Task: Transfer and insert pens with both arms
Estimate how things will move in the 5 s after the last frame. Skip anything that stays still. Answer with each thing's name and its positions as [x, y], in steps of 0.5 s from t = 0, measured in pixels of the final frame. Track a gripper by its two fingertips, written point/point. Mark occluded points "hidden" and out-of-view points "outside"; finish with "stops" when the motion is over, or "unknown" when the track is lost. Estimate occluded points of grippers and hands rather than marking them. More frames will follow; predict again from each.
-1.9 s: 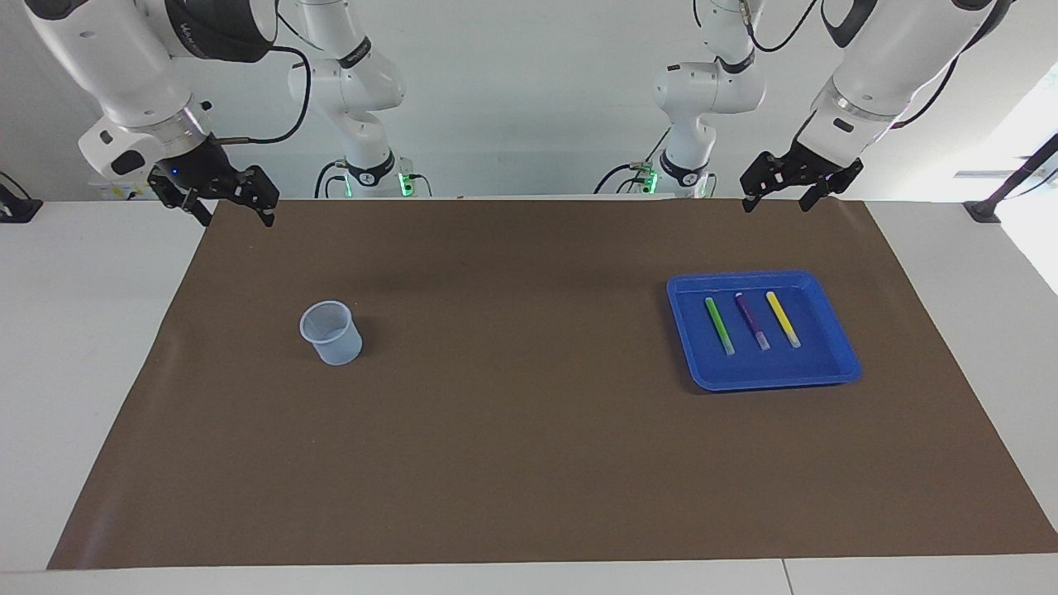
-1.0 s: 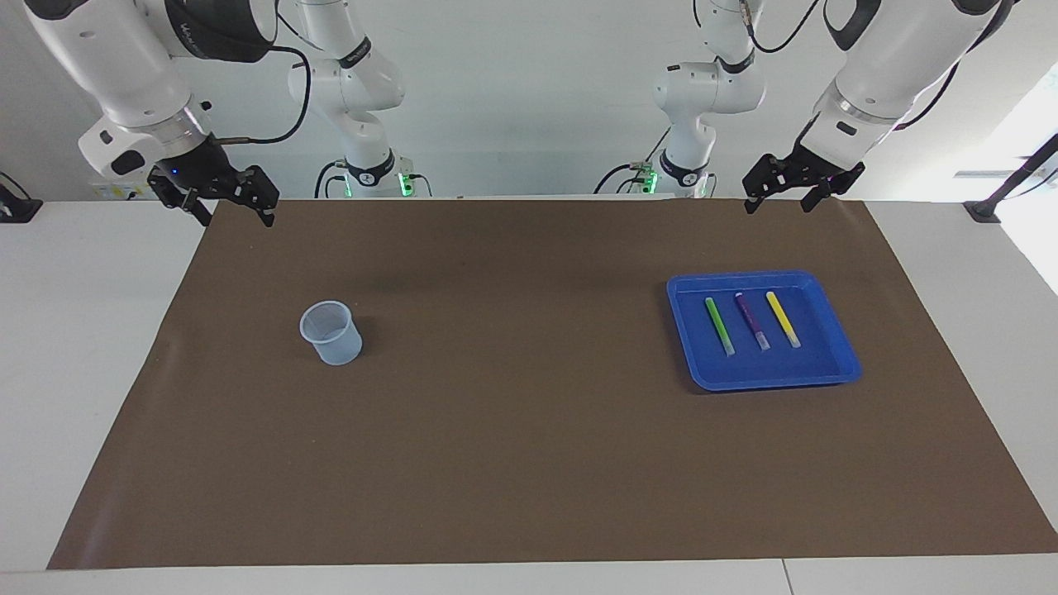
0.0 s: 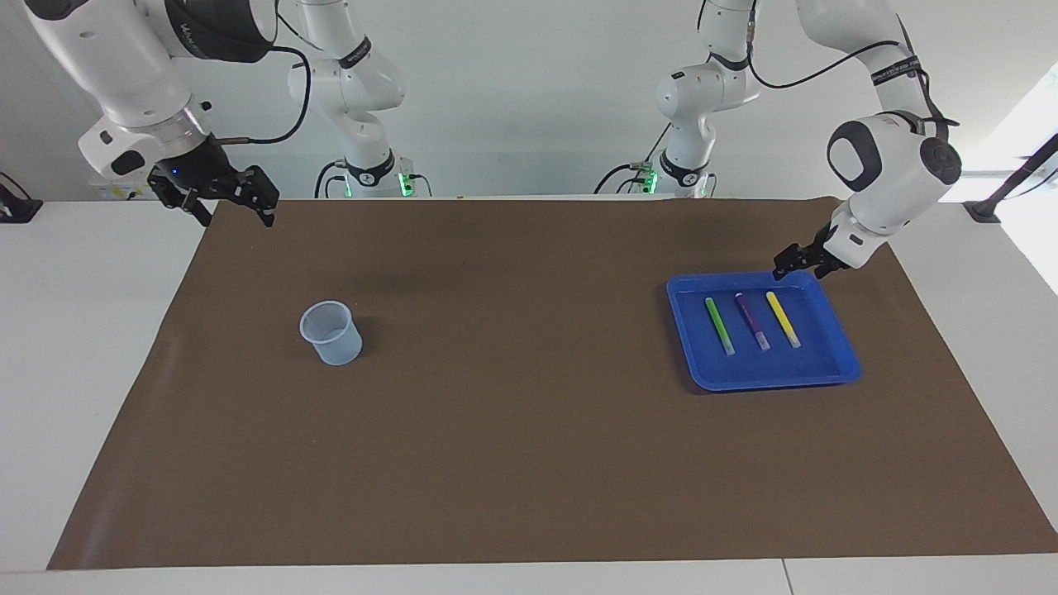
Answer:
yellow pen: [784, 319] [784, 319] [784, 319] [784, 319] [787, 320] [788, 321] [778, 307] [724, 276] [639, 248] [592, 245] [586, 242]
robot's left gripper: [779, 277]/[818, 275] [772, 305]/[807, 301] [771, 314]/[798, 312] [772, 321]/[798, 319] [779, 322]/[794, 321] [783, 323]/[790, 322] [788, 316]/[795, 315] [725, 283]/[730, 279] [640, 254]/[640, 246] [590, 253]/[588, 245] [589, 249]/[587, 241]
robot's right gripper: [209, 222]/[268, 223] [209, 222]/[268, 223] [204, 221]/[263, 222] [227, 227]/[287, 225] [270, 230]/[324, 220] [290, 230]/[342, 217] [327, 235]/[375, 219] [419, 230]/[458, 217] [488, 225]/[522, 214] [534, 226]/[569, 214] [538, 241]/[570, 231]

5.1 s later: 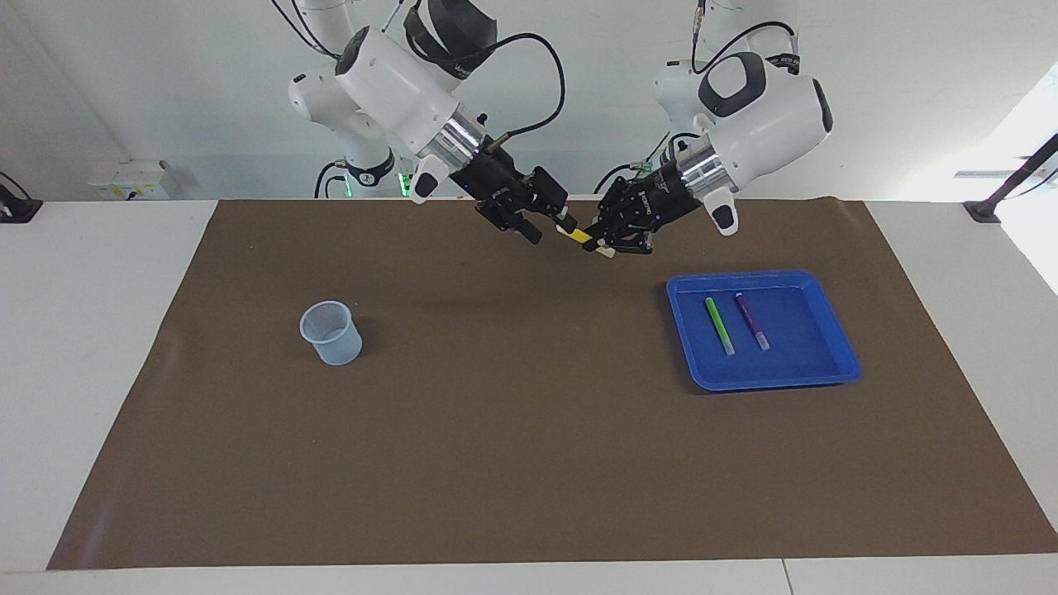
yellow pen: [585, 241] [576, 234] [574, 233] [574, 234] [575, 237] [541, 246] [446, 270] [356, 290] [320, 306] [329, 314] [329, 330]
robot's left gripper: [587, 248]/[585, 240] [577, 244]/[575, 236] [576, 244]/[574, 237] [576, 245]/[574, 237] [577, 244]/[574, 237] [589, 257]/[580, 228] [658, 275]/[654, 238] [719, 275]/[741, 253] [739, 297]/[780, 291] [730, 316]/[769, 314] [737, 324]/[772, 322]
robot's right gripper: [540, 240]/[573, 229] [552, 235]/[582, 224] [554, 233]/[582, 222] [556, 232]/[580, 222] [558, 232]/[566, 229] [547, 238]/[555, 235] [448, 267]/[457, 264] [325, 290]/[337, 288] [304, 297]/[314, 296] [314, 307]/[324, 306] [299, 303]/[333, 298]

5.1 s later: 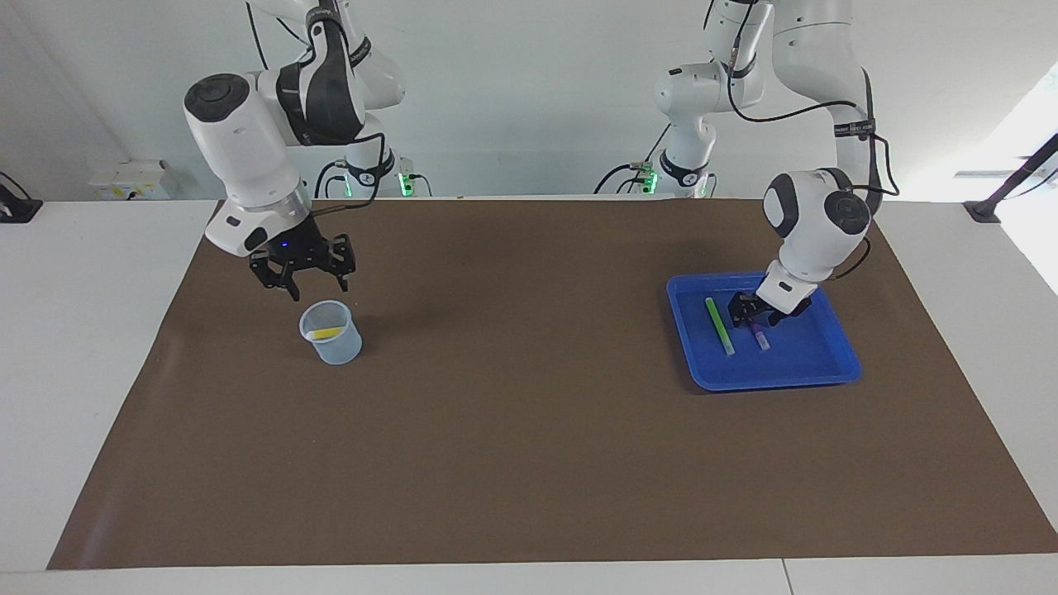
purple pen: [752, 321] [754, 322] [758, 319] [719, 293] [677, 265] [619, 266] [596, 266] [584, 263] stops
robot's left gripper: [737, 325]/[772, 324] [748, 328]/[761, 328] [755, 326]/[762, 326] [758, 293]/[765, 291] [683, 272]/[685, 266] [621, 278]/[620, 270] [603, 276]/[601, 268] [590, 273]/[588, 265] stops
robot's right gripper: [302, 298]/[344, 290] [391, 274]/[436, 256] [494, 251]/[536, 240] [507, 252]/[546, 243] [516, 250]/[555, 239] [525, 249]/[566, 237] [540, 253]/[577, 241] [551, 258]/[584, 247] [553, 259]/[583, 249] [559, 259]/[580, 252] [565, 258]/[574, 255]

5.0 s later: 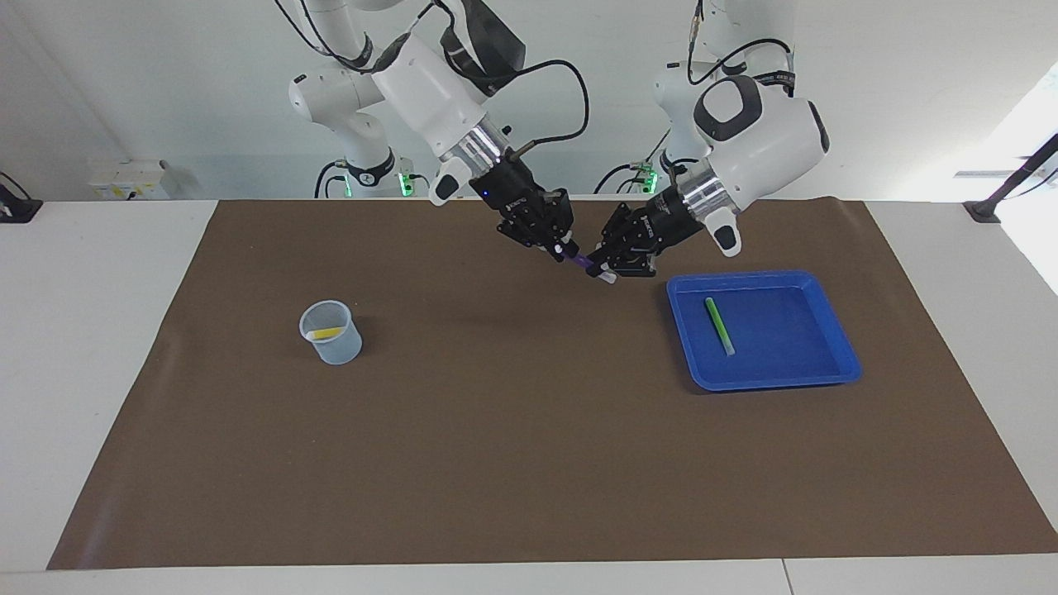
purple pen: [587, 263] [583, 265] [481, 269] [364, 282] [325, 307] [325, 318] [328, 326] stops
green pen: [719, 326] [719, 326] [719, 326] [719, 326] [719, 326] [719, 326] [719, 326] [719, 326] [721, 326] [727, 324] [745, 303]
robot's left gripper: [591, 274]/[589, 266] [590, 276]/[587, 266] [601, 286]/[586, 244] [644, 296]/[641, 259] [718, 295]/[740, 273] [716, 303]/[756, 300] [706, 318]/[747, 318] [705, 325]/[737, 326] [713, 330]/[732, 330] [723, 329]/[730, 329] [747, 309]/[754, 308]
robot's right gripper: [564, 258]/[576, 254] [562, 260]/[570, 258] [478, 267]/[486, 264] [355, 284]/[366, 281] [306, 307]/[316, 303] [314, 321]/[324, 317] [315, 323]/[326, 318] [300, 316]/[347, 294] [403, 281]/[447, 261] [486, 260]/[525, 250] [519, 262]/[550, 255]

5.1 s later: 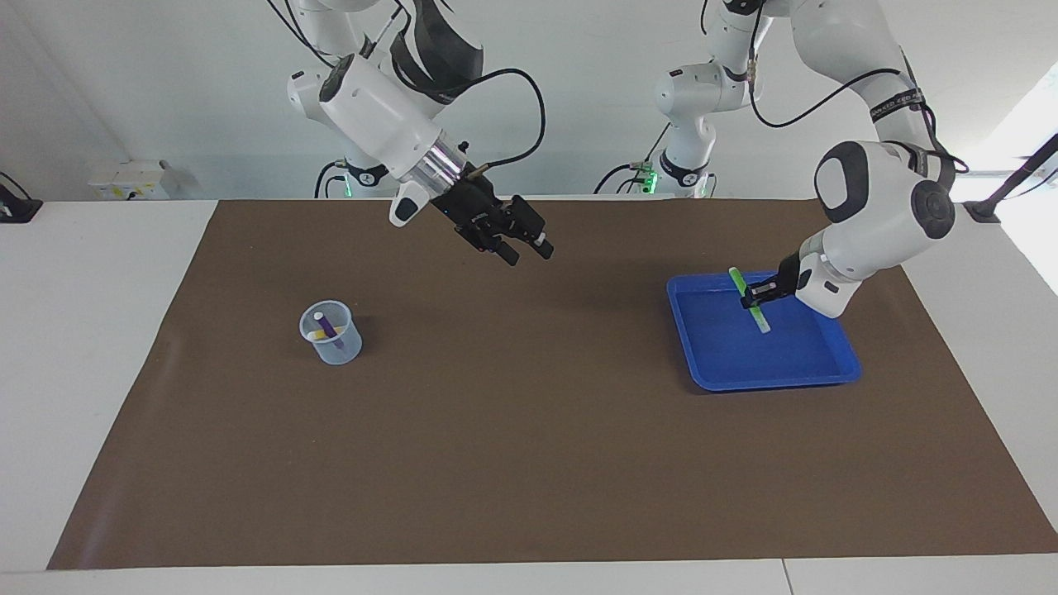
green pen: [749, 299] [676, 281] [631, 281] [609, 276] [595, 274] [593, 273] [595, 273] [593, 275] [536, 277] [392, 281] [335, 294]
robot's left gripper: [746, 305]/[752, 303] [675, 288]/[678, 283] [628, 290]/[628, 283] [612, 285]/[611, 277] [598, 283]/[597, 276] [596, 282]/[595, 274] [597, 282]/[595, 275] [600, 283]/[599, 276] [611, 294]/[604, 258] [649, 301]/[654, 265] [713, 274]/[741, 251]
robot's right gripper: [518, 261]/[550, 255] [532, 257]/[565, 247] [546, 257]/[580, 247] [557, 264]/[590, 253] [562, 271]/[595, 260] [570, 270]/[598, 260] [575, 271]/[594, 264] [580, 272]/[587, 270] [526, 274]/[534, 271] [377, 277]/[387, 273] [315, 301]/[326, 297]

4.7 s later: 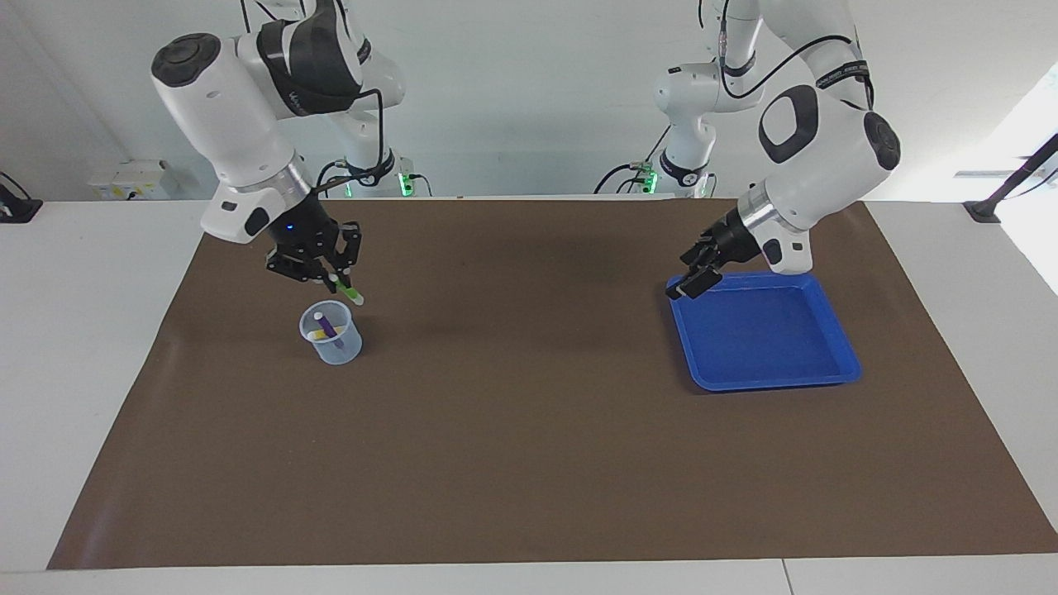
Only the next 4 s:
green pen: [341, 283] [332, 300] [329, 311] [329, 323] [327, 336] stops
robot's left gripper: [671, 296]/[683, 263] [727, 260]/[764, 240] [758, 210]/[807, 205] [746, 209]/[797, 207] [751, 210]/[804, 205] stops
robot's right gripper: [338, 289]/[348, 285] [322, 308]/[331, 305] [318, 315]/[328, 311] [307, 316]/[329, 309] [233, 275]/[296, 259] [213, 215]/[276, 205] [200, 226]/[263, 222] [204, 229]/[267, 226] [209, 230]/[271, 226]

